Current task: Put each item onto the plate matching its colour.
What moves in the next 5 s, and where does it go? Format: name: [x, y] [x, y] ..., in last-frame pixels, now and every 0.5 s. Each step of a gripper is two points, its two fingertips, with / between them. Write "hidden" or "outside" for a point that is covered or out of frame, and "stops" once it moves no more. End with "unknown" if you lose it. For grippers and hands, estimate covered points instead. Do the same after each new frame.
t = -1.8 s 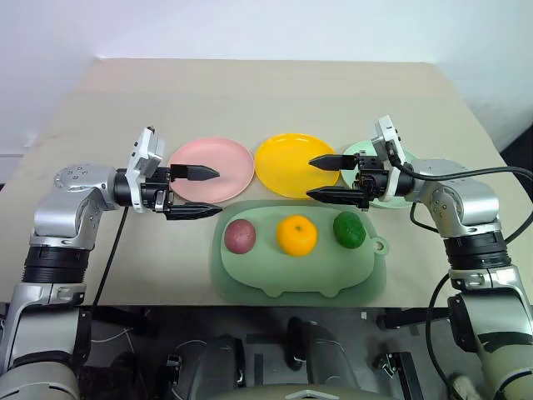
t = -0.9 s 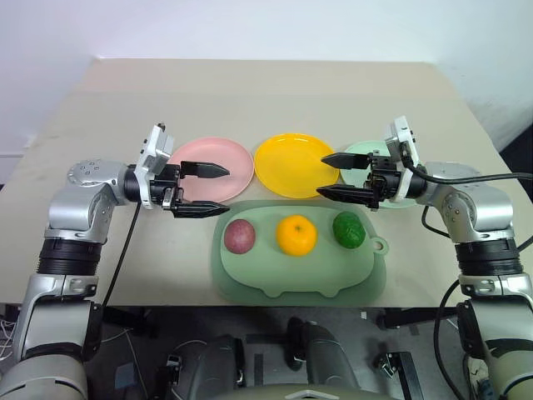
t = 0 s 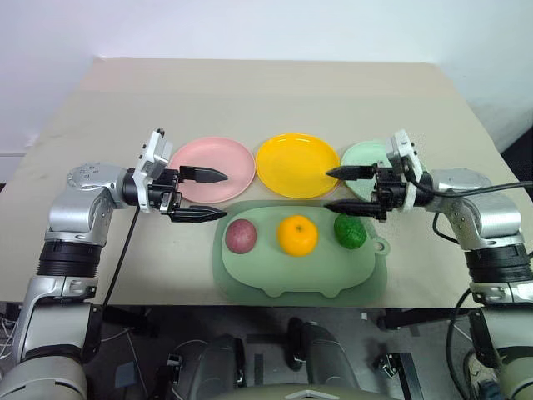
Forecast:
green lime: [350, 230] [350, 230] [352, 233] [345, 185] [358, 170] [365, 162] [375, 170] hidden [382, 177] stops
right gripper: [326, 173]/[323, 205] [338, 203]/[339, 238] [339, 214]/[341, 249] [338, 169]/[330, 200] [357, 157]/[340, 183] [365, 148]/[345, 171] [364, 142]/[343, 165] [338, 148]/[324, 175] [303, 181]/[295, 212] [290, 205]/[284, 240] [287, 211]/[284, 247]

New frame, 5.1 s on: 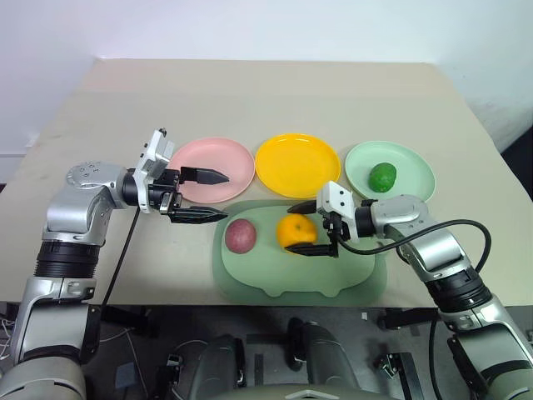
green lime: [382, 177] [382, 177] hidden hidden hidden hidden [376, 188] [376, 188] hidden hidden hidden
orange: [297, 234] [300, 235] [306, 185] [305, 158] [298, 165] [298, 172] [297, 177] [298, 177] [298, 179] [298, 179] [298, 174]
reddish-purple passion fruit: [240, 236] [240, 236] [240, 236] [240, 236] [240, 237] [240, 241] [241, 243] [241, 243] [241, 243] [242, 244] [238, 209]
mint green round plate: [391, 173] [391, 173] [391, 173] [391, 173] [390, 175] [384, 181] [381, 185] [381, 186] [381, 188] [381, 188] [383, 183]
left gripper: [230, 179]/[229, 215] [230, 179]/[229, 215] [229, 178]/[228, 214] [229, 178]/[228, 214] [229, 180]/[229, 216] [230, 183]/[228, 220] [231, 197]/[227, 234] [239, 213]/[236, 249] [245, 222]/[242, 257] [247, 229]/[246, 259] [240, 194]/[245, 221]
right gripper: [286, 211]/[284, 248] [290, 213]/[287, 248] [304, 165]/[290, 189] [312, 139]/[290, 156] [310, 144]/[289, 163] [296, 174]/[287, 203] [287, 188]/[284, 222] [286, 183]/[281, 218] [286, 177]/[280, 212] [286, 171]/[279, 206] [286, 168]/[278, 204]

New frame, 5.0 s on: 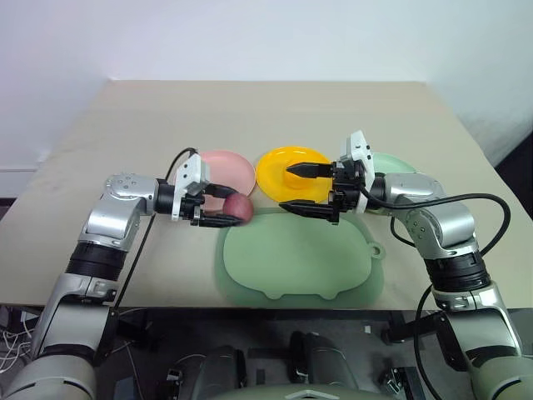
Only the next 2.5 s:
reddish-purple passion fruit: [238, 209] [216, 168] [208, 175] stops
left gripper: [240, 194]/[245, 221] [212, 156]/[226, 176] [201, 159]/[219, 179] [223, 143]/[238, 171] [238, 168]/[243, 202] [241, 187]/[241, 223]
right gripper: [286, 168]/[278, 204] [286, 168]/[279, 203] [286, 168]/[279, 202] [287, 168]/[280, 202] [294, 173]/[287, 206] [301, 177]/[296, 209]

